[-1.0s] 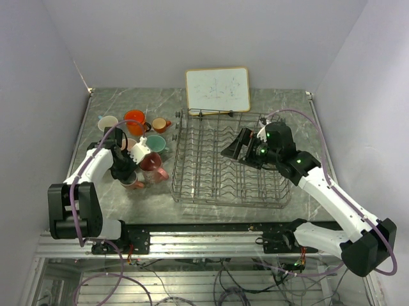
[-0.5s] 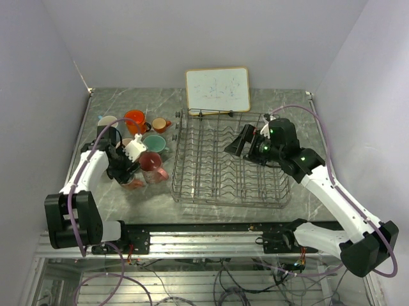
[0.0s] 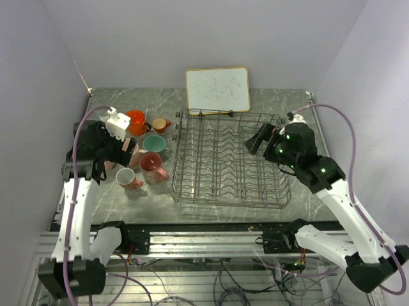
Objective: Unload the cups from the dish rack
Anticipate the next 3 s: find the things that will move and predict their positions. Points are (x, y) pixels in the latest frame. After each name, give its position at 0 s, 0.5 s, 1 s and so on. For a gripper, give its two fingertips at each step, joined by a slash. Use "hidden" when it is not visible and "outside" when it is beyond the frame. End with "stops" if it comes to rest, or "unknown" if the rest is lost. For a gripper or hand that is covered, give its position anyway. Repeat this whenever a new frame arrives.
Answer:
robot's left gripper: (110, 141)/(131, 152) (115, 158)/(136, 161) (116, 167)/(137, 168) stops
robot's right gripper: (246, 142)/(267, 150) (276, 152)/(299, 161) (280, 161)/(305, 167) (282, 169)/(305, 176) (278, 167)/(302, 173) (275, 161)/(299, 165) (274, 162)/(298, 166)

